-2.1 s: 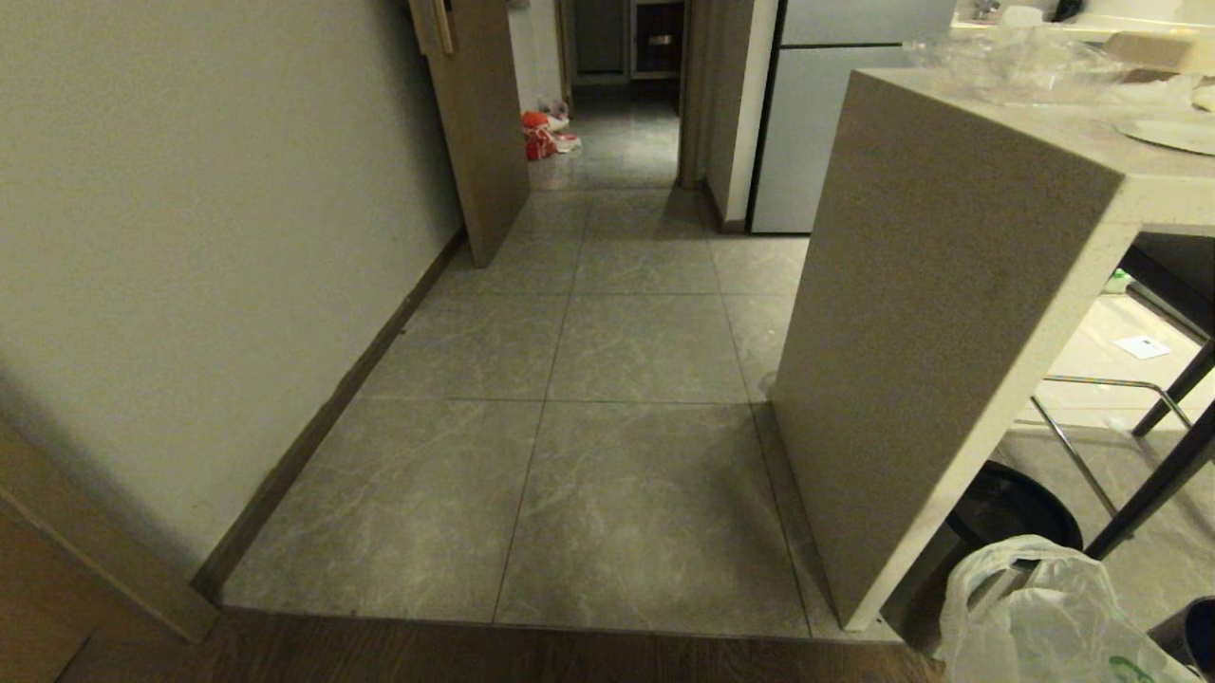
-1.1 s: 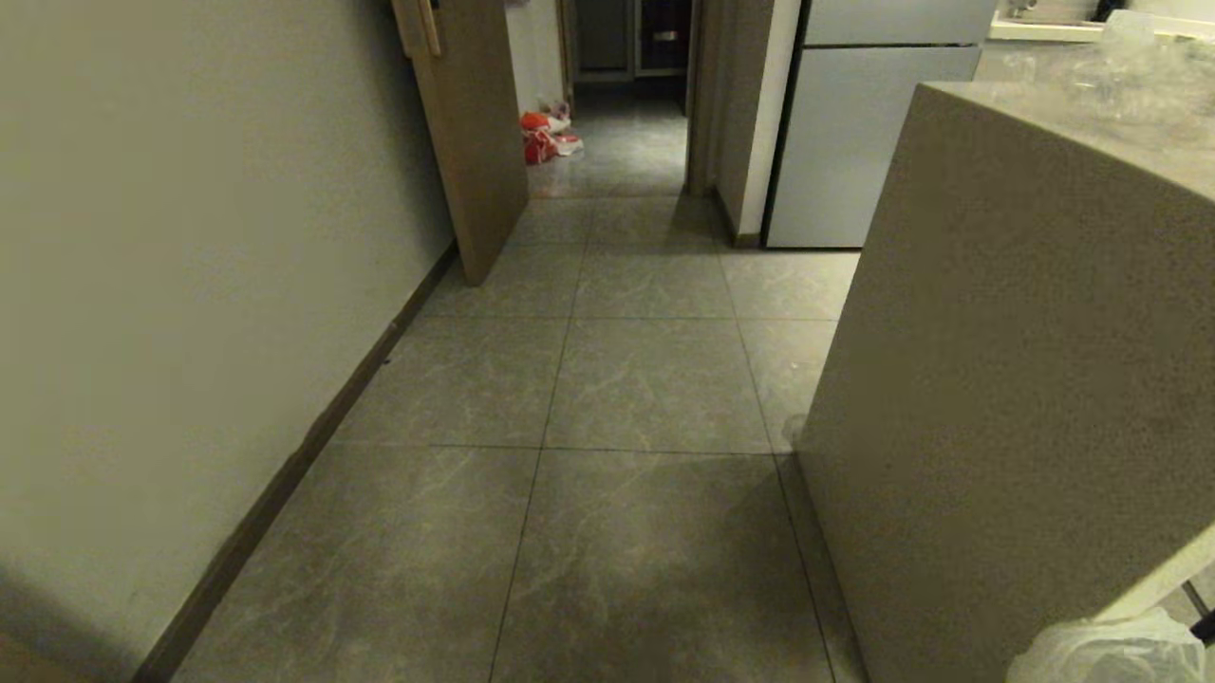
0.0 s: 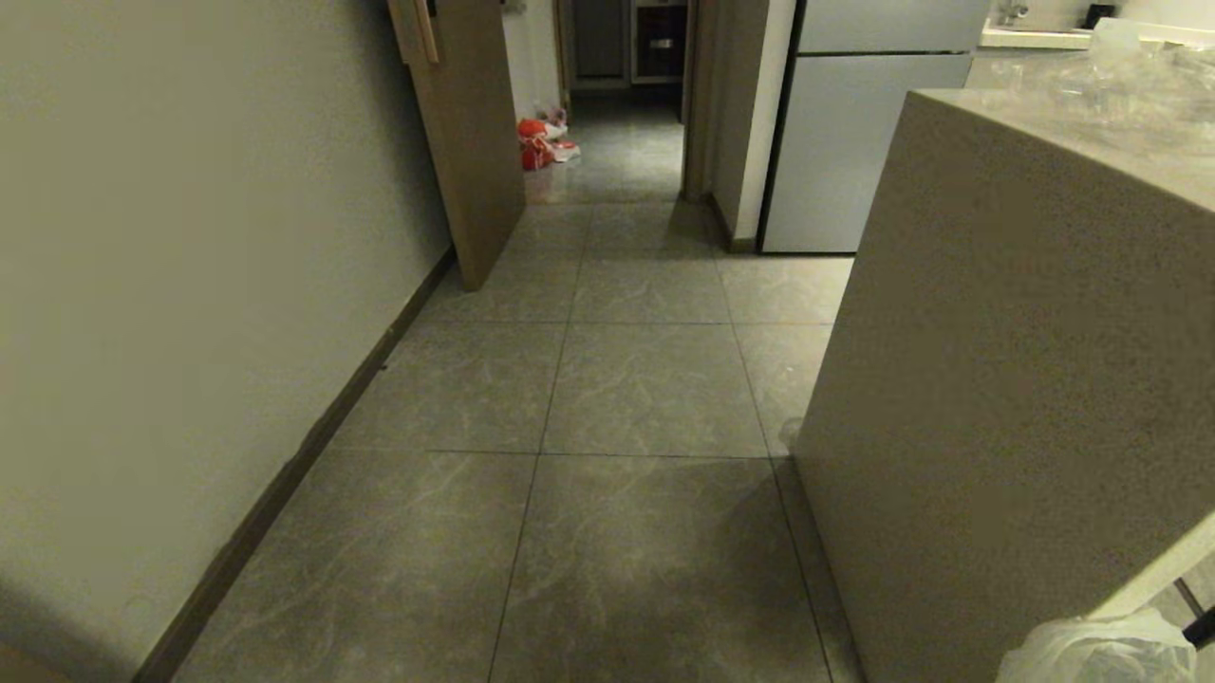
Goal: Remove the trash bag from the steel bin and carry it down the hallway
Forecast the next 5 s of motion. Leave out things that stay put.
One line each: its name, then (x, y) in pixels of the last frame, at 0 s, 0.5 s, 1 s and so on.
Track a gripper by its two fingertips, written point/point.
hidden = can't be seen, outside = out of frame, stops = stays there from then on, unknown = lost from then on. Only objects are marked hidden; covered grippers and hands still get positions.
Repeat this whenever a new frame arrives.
white plastic trash bag: (1097, 658) hidden hidden hidden hidden (1036, 676) hidden (1078, 672) (1073, 662) (1089, 650) (1079, 646)

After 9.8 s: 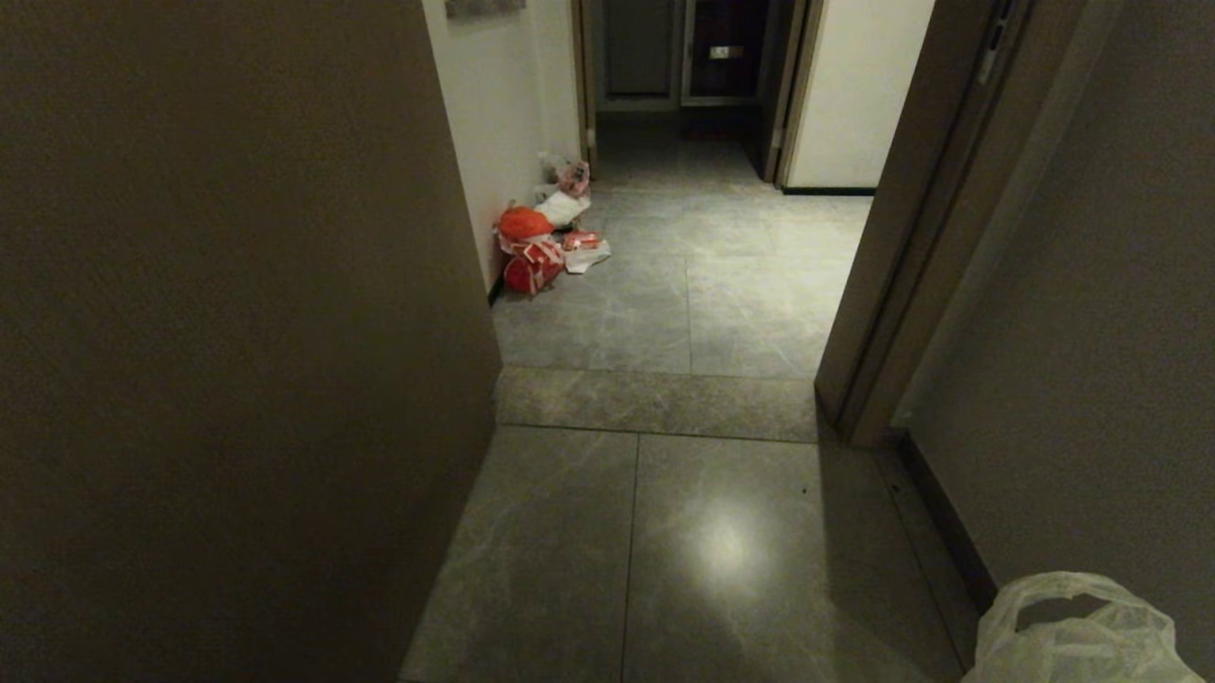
white plastic trash bag: (1075, 641) (1069, 638) (1064, 634) (1061, 637) (1063, 637) (1055, 633) (1037, 639) (1063, 637) stops

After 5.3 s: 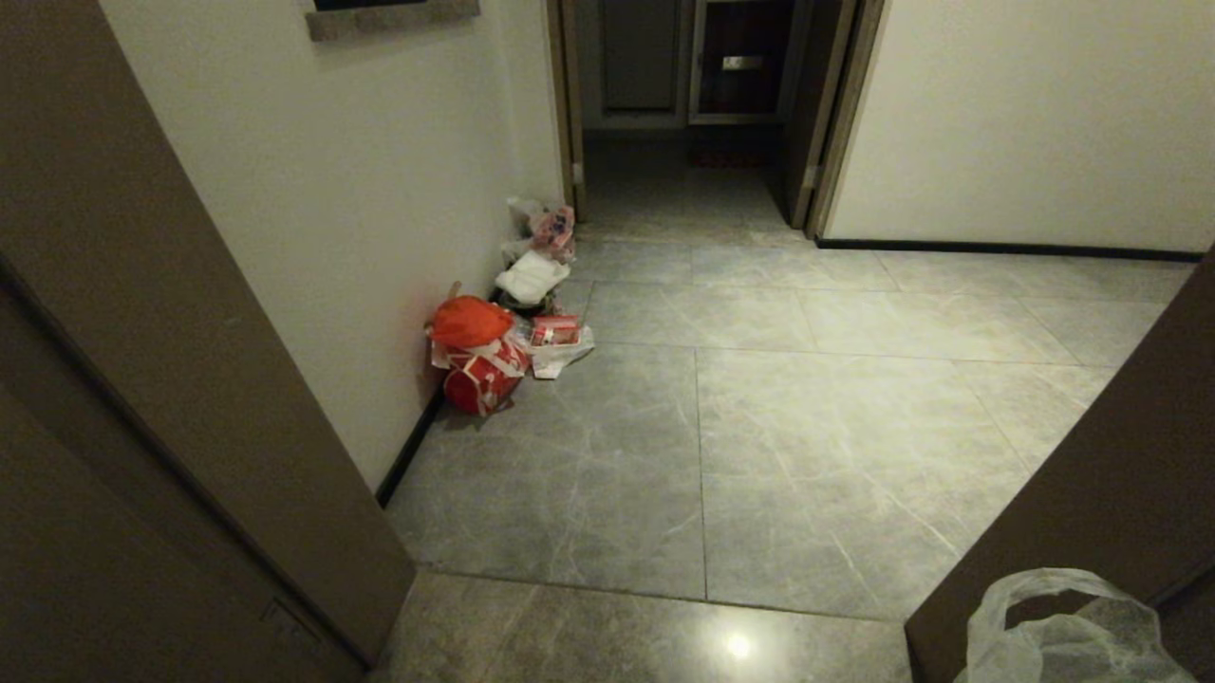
white plastic trash bag: (1067, 639) (1054, 638) (1056, 639) (1047, 632) (1067, 641) (1064, 638) (1048, 636) (1035, 639) (1075, 637) (1053, 636) (1064, 636)

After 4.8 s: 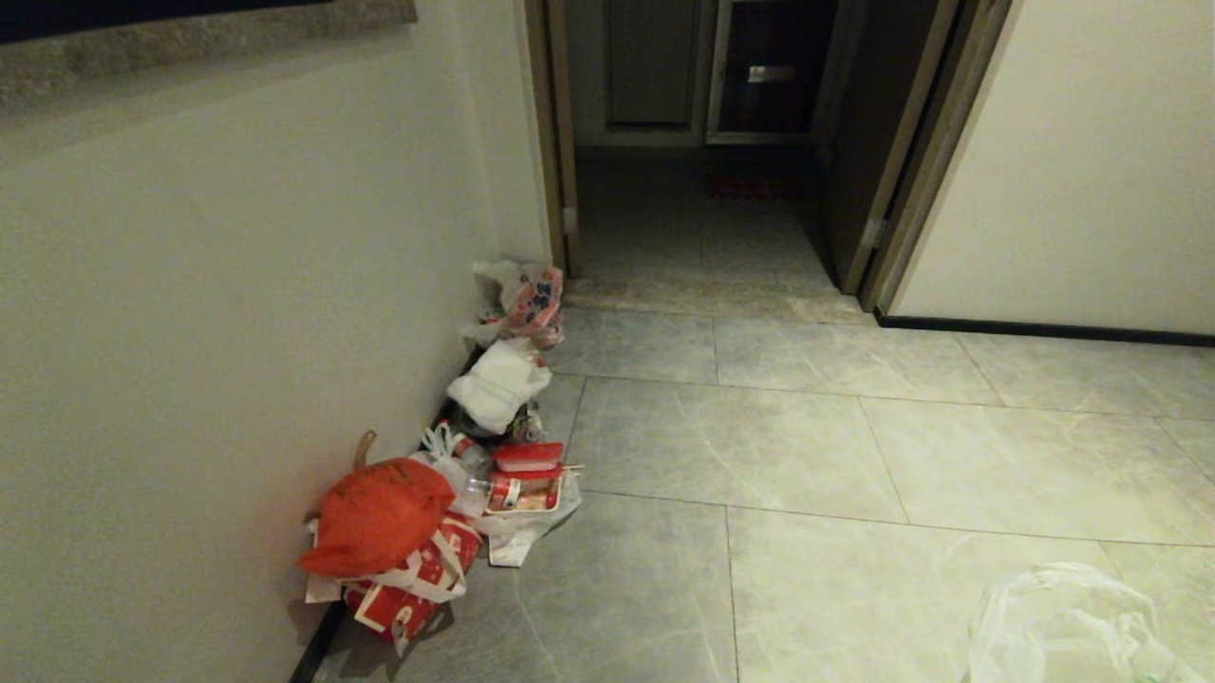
white plastic trash bag: (1073, 637) (1051, 634) (1058, 634) (1056, 631) (1051, 628) (1048, 629) (1063, 641) (1087, 638) (1066, 630) stops

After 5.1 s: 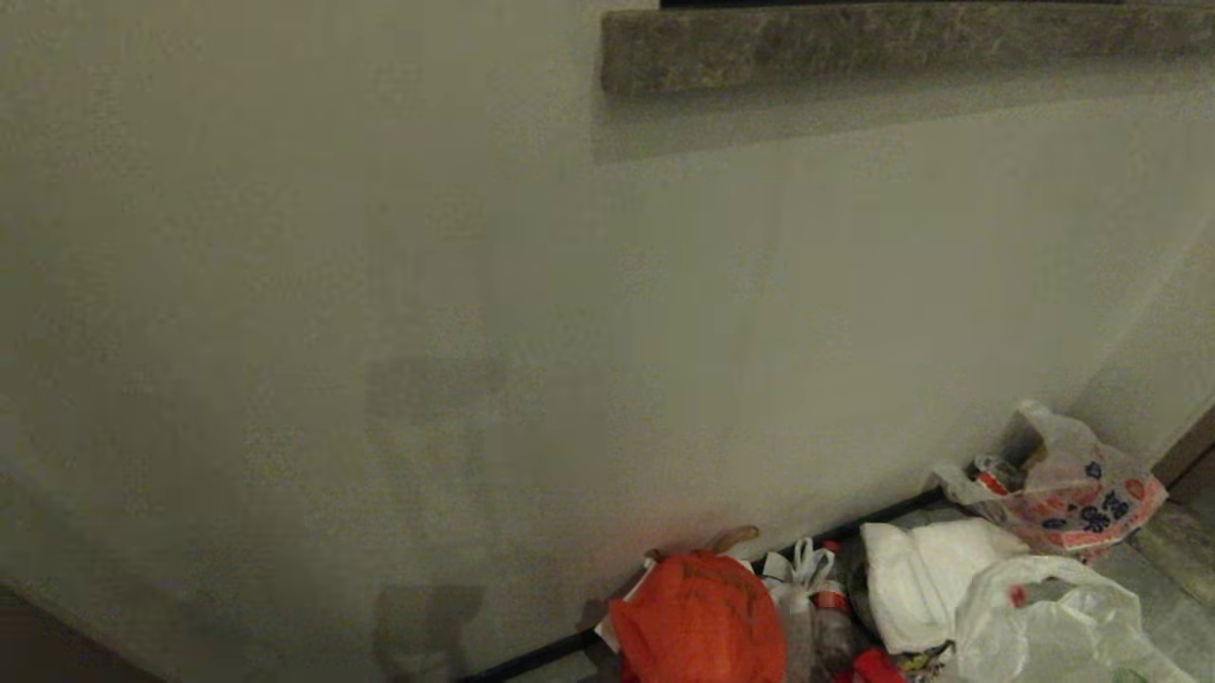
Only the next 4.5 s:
white plastic trash bag: (1063, 634) (1041, 634) (1078, 636) (1073, 626) (1067, 617) (1053, 601) (1038, 579) (985, 560) (920, 562) (877, 567)
robot's right gripper: outside outside outside outside outside outside outside (1024, 393)/(1068, 375) (998, 414)/(1074, 382) (1113, 466)/(1177, 445)

